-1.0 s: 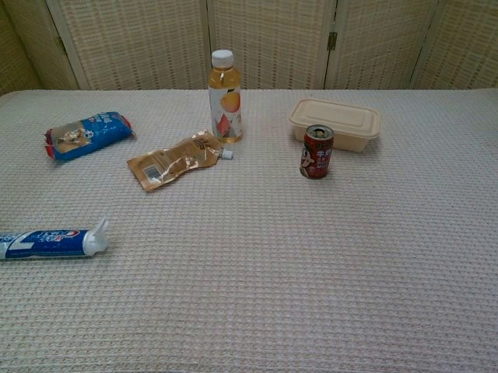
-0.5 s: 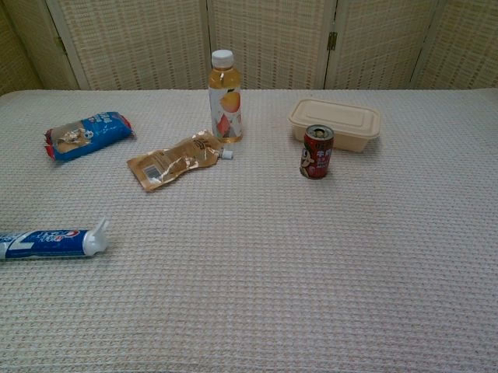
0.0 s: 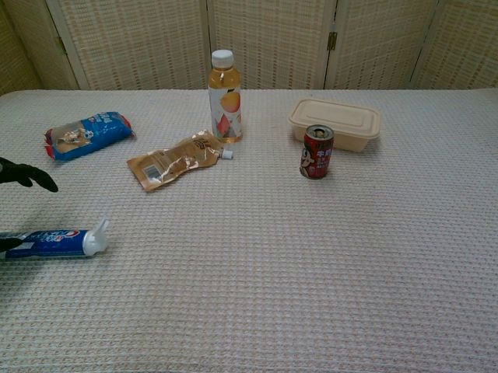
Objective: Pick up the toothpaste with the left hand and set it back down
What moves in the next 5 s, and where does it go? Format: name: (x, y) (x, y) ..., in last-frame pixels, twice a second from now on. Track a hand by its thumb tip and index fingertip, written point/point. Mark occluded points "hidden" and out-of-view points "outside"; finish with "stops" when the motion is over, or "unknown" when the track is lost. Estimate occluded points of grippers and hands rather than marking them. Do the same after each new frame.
blue and white toothpaste tube: (48, 243) (48, 243) (47, 243) (59, 219) (100, 178) (146, 147) (172, 148) (179, 148) (173, 138) (167, 130) (187, 117)
left robot hand: (21, 242)/(56, 190) (32, 256)/(58, 223) (34, 256)/(50, 233) (51, 230)/(57, 212) (90, 190)/(97, 167) (135, 160)/(142, 135) (158, 161)/(165, 135) (164, 161)/(171, 134) (157, 150)/(163, 124) (149, 143)/(153, 116) (167, 135)/(170, 103)
right robot hand: outside outside outside outside outside (425, 152)/(347, 75) (334, 144)/(266, 79) (303, 154)/(244, 97) (318, 165)/(264, 112) (317, 140)/(258, 65) (275, 36)/(256, 26)

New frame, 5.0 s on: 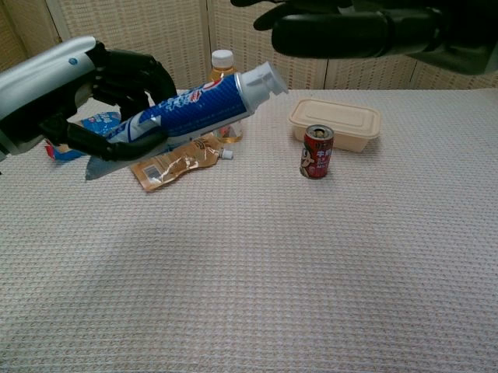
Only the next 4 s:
blue and white toothpaste tube: (187, 117) (189, 102) (191, 95) (183, 89) (179, 86) (161, 117) (134, 182) (120, 201) (135, 218)
left robot hand: (167, 135)/(170, 103) (169, 124)/(173, 90) (173, 118)/(175, 82) (173, 112)/(173, 72) (172, 111)/(171, 69) (155, 136)/(158, 102) (131, 191)/(138, 169) (107, 204)/(138, 169) (45, 165)/(75, 105)
right robot hand: (275, 36)/(256, 26) (217, 8)/(239, 30) (213, 1)/(206, 28) (210, 0)/(205, 22) (207, 0)/(195, 19) (227, 0)/(202, 5) outside outside outside

